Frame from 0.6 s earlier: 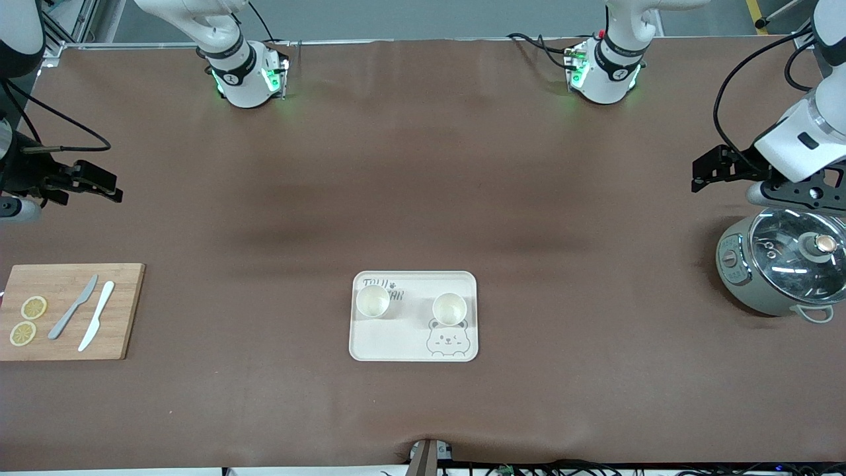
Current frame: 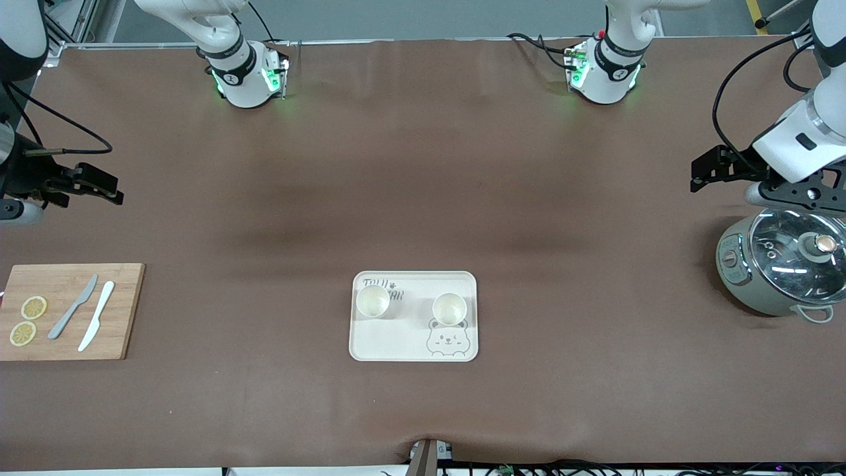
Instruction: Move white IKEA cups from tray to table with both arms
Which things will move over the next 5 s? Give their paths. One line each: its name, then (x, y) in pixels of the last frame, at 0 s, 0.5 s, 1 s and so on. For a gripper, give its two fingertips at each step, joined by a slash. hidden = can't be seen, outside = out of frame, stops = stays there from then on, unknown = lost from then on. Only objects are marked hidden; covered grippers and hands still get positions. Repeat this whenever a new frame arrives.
white cup: (373, 301) (373, 301) (373, 301) (373, 301) (373, 301) (373, 301) (373, 301) (373, 301) (355, 311) (304, 332) (233, 338)
white cup: (449, 309) (449, 309) (449, 309) (449, 309) (449, 309) (449, 309) (449, 309) (449, 309) (471, 303) (554, 271) (603, 254)
robot's left gripper: (693, 189)/(746, 197) (606, 230)/(655, 234) (512, 279)/(556, 281) (468, 300)/(508, 302) (458, 310)/(496, 312) (449, 311)/(486, 313) (452, 313)/(475, 312) (462, 315)/(463, 315) (482, 306)/(484, 306) (571, 275)/(573, 275) (621, 258)/(622, 259)
robot's right gripper: (71, 203)/(121, 201) (106, 236)/(153, 231) (187, 276)/(229, 273) (267, 292)/(306, 292) (326, 301)/(363, 302) (337, 303)/(373, 303) (344, 302)/(371, 302) (357, 303)/(360, 303) (346, 312)/(347, 312) (288, 335)/(289, 335) (213, 344)/(214, 344)

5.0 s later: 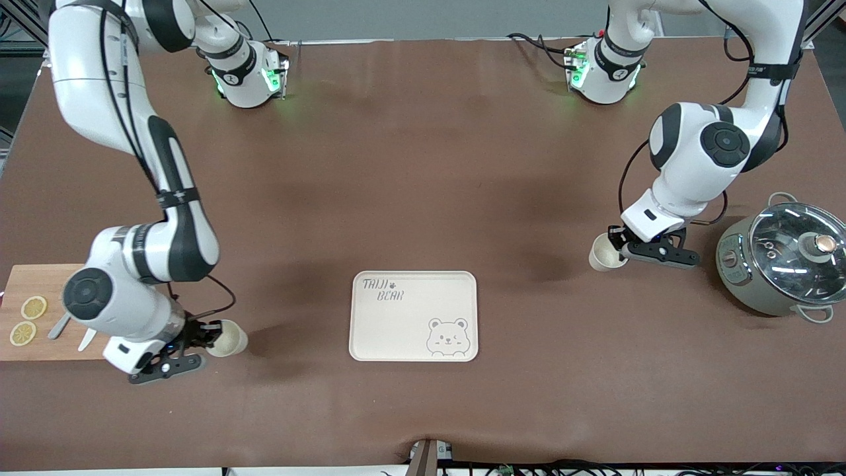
white cup: (227, 338) (212, 333) (196, 327) (193, 323) stops
white cup: (607, 253) (614, 256) (622, 260) stops
robot's left gripper: (621, 258)/(623, 259) (635, 259)/(637, 260) (633, 266)/(634, 266) (638, 269)/(639, 269) (630, 268)/(647, 273) (627, 256)/(663, 267) (629, 263)/(669, 268) (622, 245)/(668, 248) (655, 224)/(709, 232) (661, 222)/(716, 232) (653, 220)/(707, 231)
robot's right gripper: (208, 344)/(209, 343) (162, 340)/(163, 339) (173, 332)/(174, 331) (170, 334)/(186, 328) (137, 340)/(174, 325) (91, 308)/(133, 294) (46, 258)/(96, 245) (48, 212)/(99, 205) (48, 189)/(100, 185) (55, 203)/(106, 200) (61, 197)/(111, 196)

